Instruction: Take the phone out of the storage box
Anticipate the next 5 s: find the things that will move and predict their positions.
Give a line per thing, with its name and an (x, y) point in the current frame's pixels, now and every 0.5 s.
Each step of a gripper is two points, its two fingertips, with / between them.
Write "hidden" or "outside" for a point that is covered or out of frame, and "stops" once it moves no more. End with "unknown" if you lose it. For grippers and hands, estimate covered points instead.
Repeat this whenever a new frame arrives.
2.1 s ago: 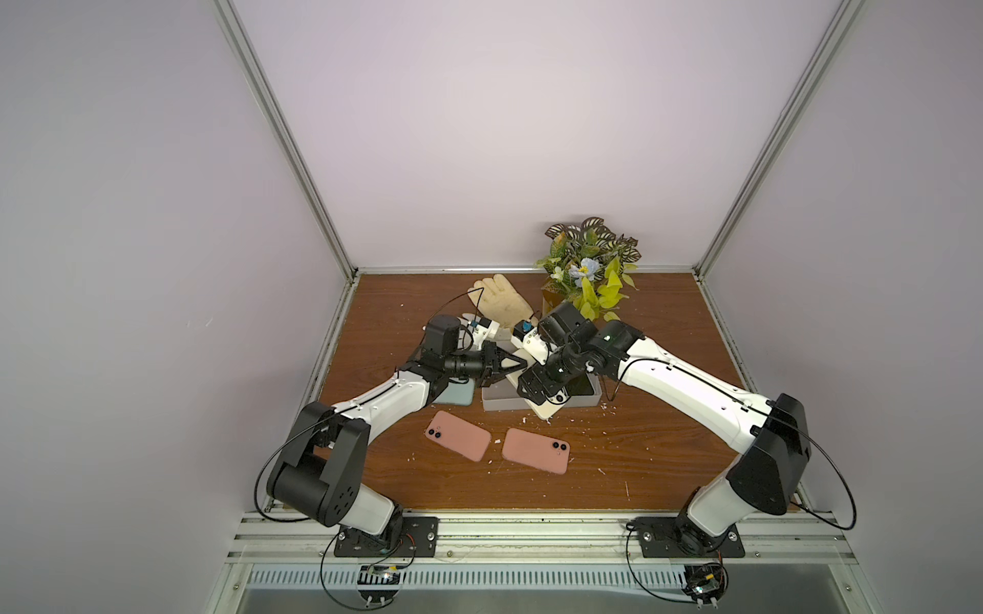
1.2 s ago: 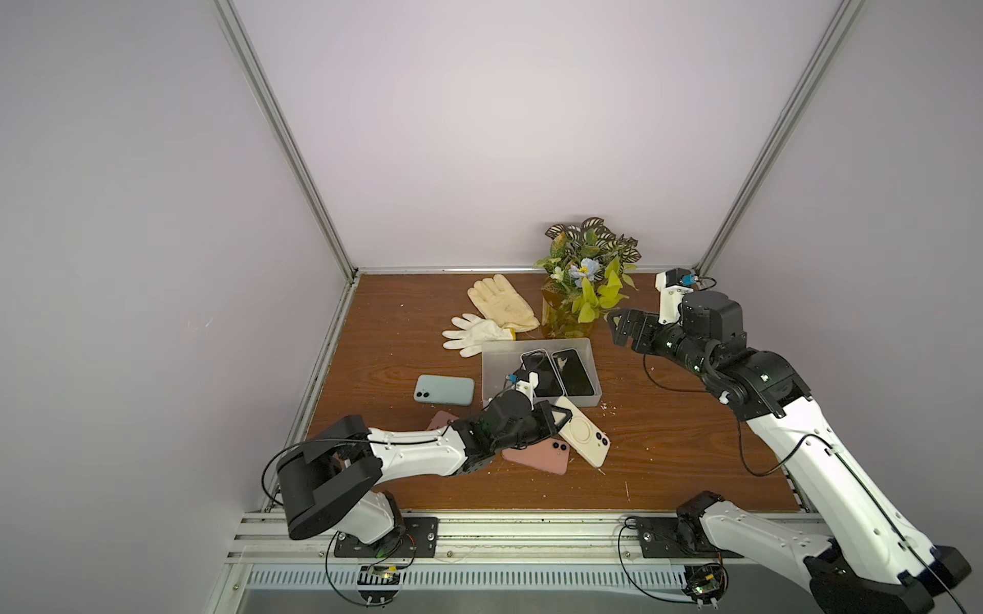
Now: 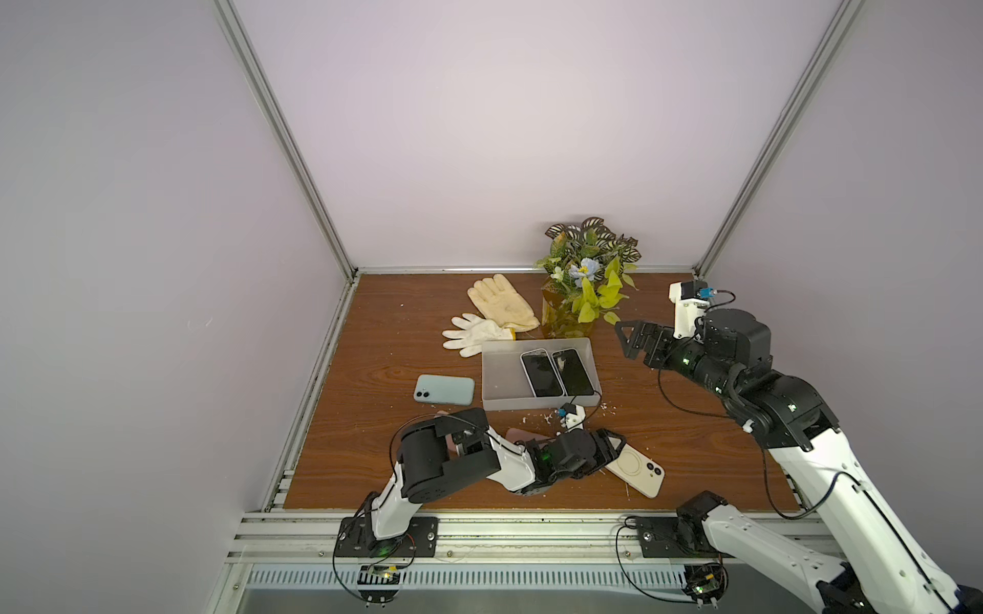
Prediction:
black phone with lavender rim: (542, 375) (542, 375) (542, 375) (542, 375) (542, 375) (542, 375) (530, 380) (520, 384) (518, 385) (519, 385) (525, 369)
robot's left gripper: (609, 451)/(625, 440) (589, 444)/(622, 431) (521, 415)/(557, 400) (441, 398)/(470, 374) (449, 390)/(479, 371) (450, 389)/(480, 370) (448, 392)/(477, 373) (447, 395)/(476, 375) (447, 396)/(476, 376) (447, 397)/(476, 378) (464, 388)/(490, 368)
robot's right gripper: (616, 325)/(652, 330) (606, 335)/(641, 340) (591, 341)/(626, 346) (549, 383)/(582, 380) (521, 378)/(552, 368) (524, 377)/(554, 363) (513, 383)/(542, 369) (507, 388)/(536, 372) (501, 386)/(533, 377) (504, 389)/(530, 380) (513, 376)/(537, 362)

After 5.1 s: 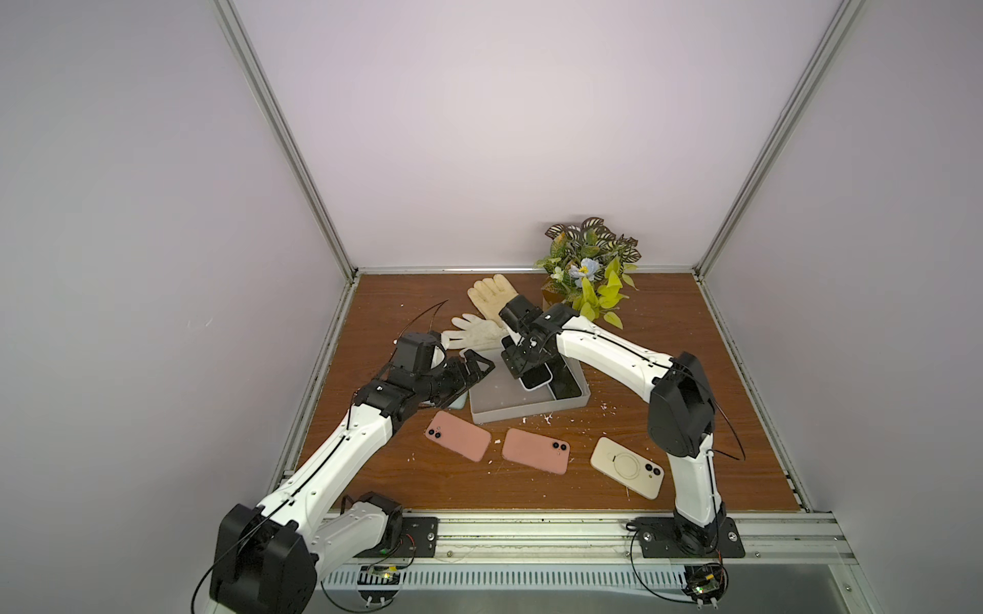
black phone with lavender rim: (527, 364) (532, 355) (526, 366) (523, 368) (558, 397) (625, 400) (651, 418) (652, 427) stops
robot's left gripper: (468, 385)/(493, 364) (492, 368)/(508, 350) (508, 349)/(512, 344) (508, 350)/(509, 349) (536, 381)/(538, 379) (612, 377)/(614, 375) (641, 405)/(643, 404) (627, 408)/(649, 399) (597, 379)/(632, 372) (464, 385)/(496, 368) (450, 391)/(479, 373)
robot's right gripper: (514, 366)/(538, 352) (518, 366)/(541, 350) (512, 374)/(533, 358) (510, 373)/(535, 354) (576, 306)/(614, 298) (597, 302)/(633, 300) (614, 304)/(650, 301) (617, 309)/(652, 307) (608, 311)/(643, 310) (568, 338)/(603, 337) (542, 385)/(575, 375)

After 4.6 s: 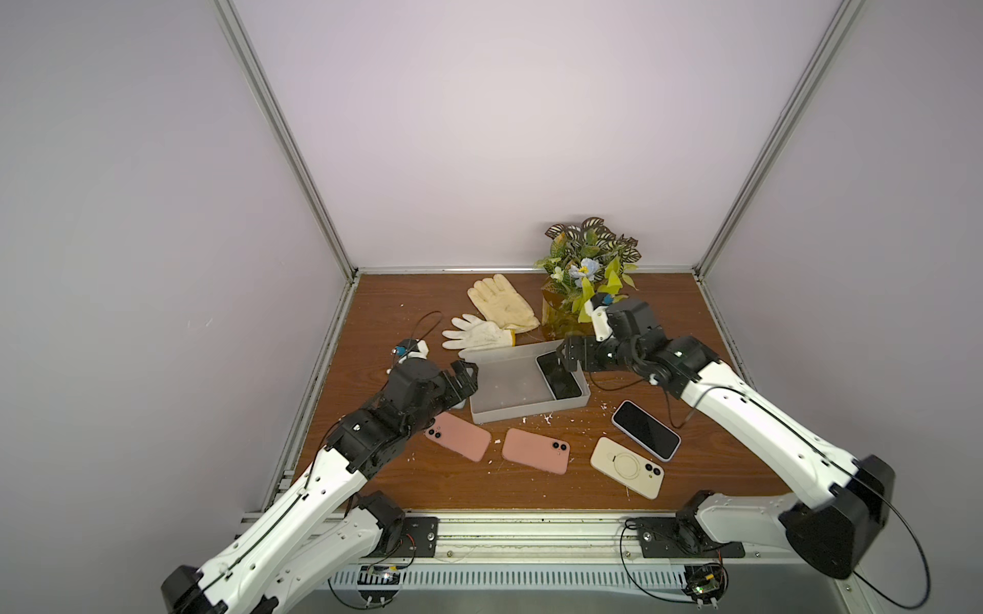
black phone with pale rim: (559, 376) (559, 376) (559, 376) (559, 376) (551, 378) (536, 387) stops
robot's right gripper: (557, 351)/(592, 349) (540, 382)/(572, 370) (541, 375)/(570, 359) (540, 377)/(570, 363) (529, 384)/(558, 371) (524, 385)/(552, 369) (525, 392)/(554, 377) stops

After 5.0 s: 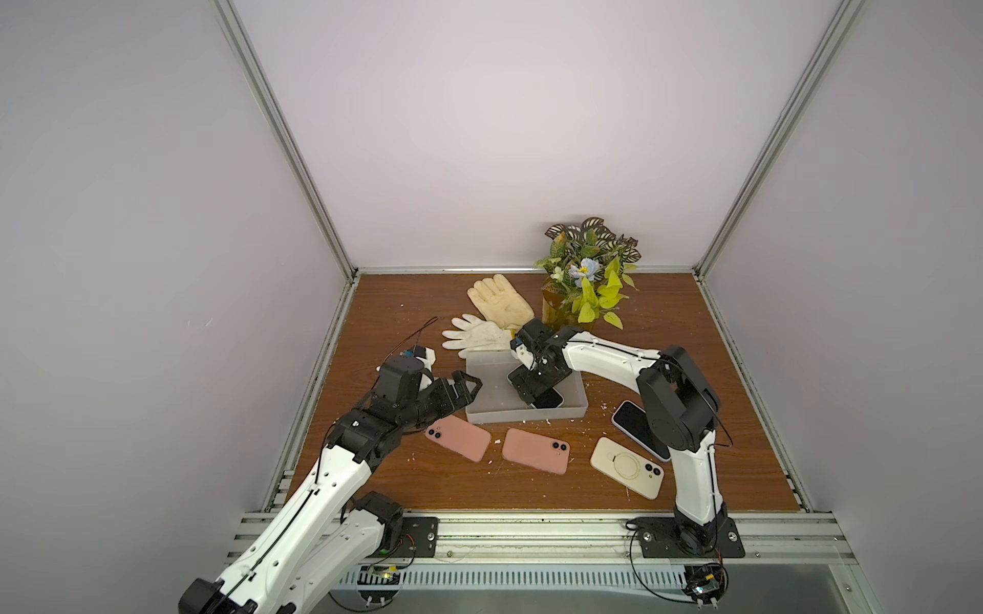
black phone with pale rim: (534, 388) (536, 387) (537, 374) (534, 362) (531, 368) (527, 372) (525, 373) (488, 354) (417, 323) (430, 339) (433, 352)
robot's left gripper: (453, 399)/(480, 382) (451, 401)/(479, 384) (465, 392)/(490, 375) (492, 361)/(512, 345) (499, 357)/(511, 345) (507, 358)/(508, 356) (507, 360)/(508, 358) (465, 345)/(466, 343) (399, 318)/(400, 316) (416, 330)/(417, 328) (407, 364)/(416, 354)
robot's right gripper: (521, 398)/(547, 380) (523, 394)/(544, 379) (526, 385)/(547, 369) (517, 358)/(537, 340) (513, 374)/(532, 355) (510, 378)/(528, 359) (507, 372)/(531, 349) (570, 305)/(603, 297) (559, 321)/(588, 315) (563, 327)/(592, 319) (570, 336)/(600, 329)

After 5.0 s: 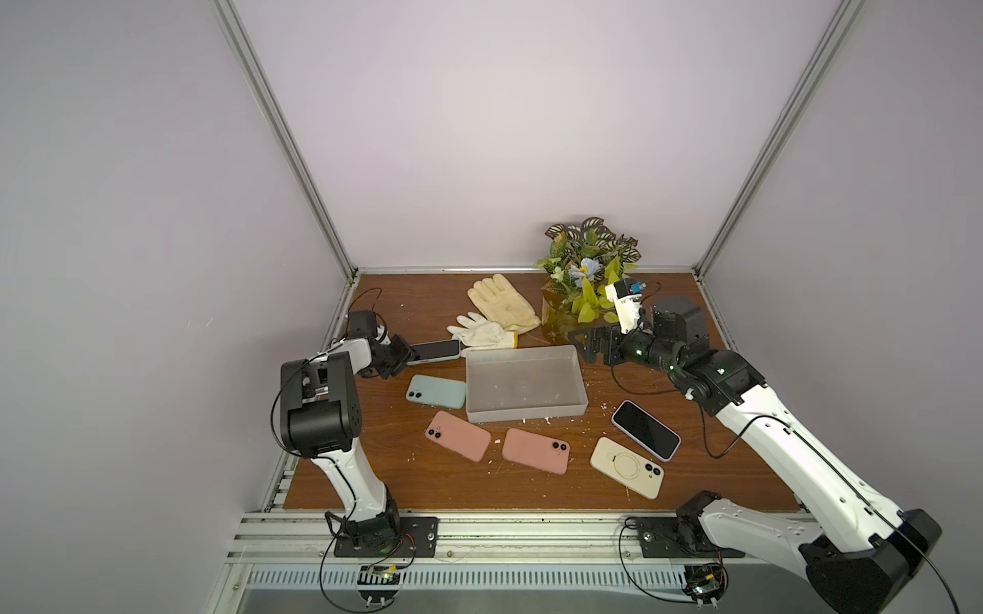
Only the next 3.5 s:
robot's left gripper: (409, 361)/(417, 351) (371, 367)/(399, 345) (361, 379)/(390, 355) (349, 365)/(386, 350) (364, 367)/(400, 358) (388, 357)/(425, 355) (381, 355)/(418, 352) (381, 355)/(418, 352)
robot's right gripper: (569, 334)/(600, 328) (588, 332)/(622, 329) (657, 335)/(693, 349) (655, 351)/(692, 358) (651, 352)/(688, 357) (644, 361)/(680, 362) (638, 354)/(674, 354) (637, 355)/(674, 354)

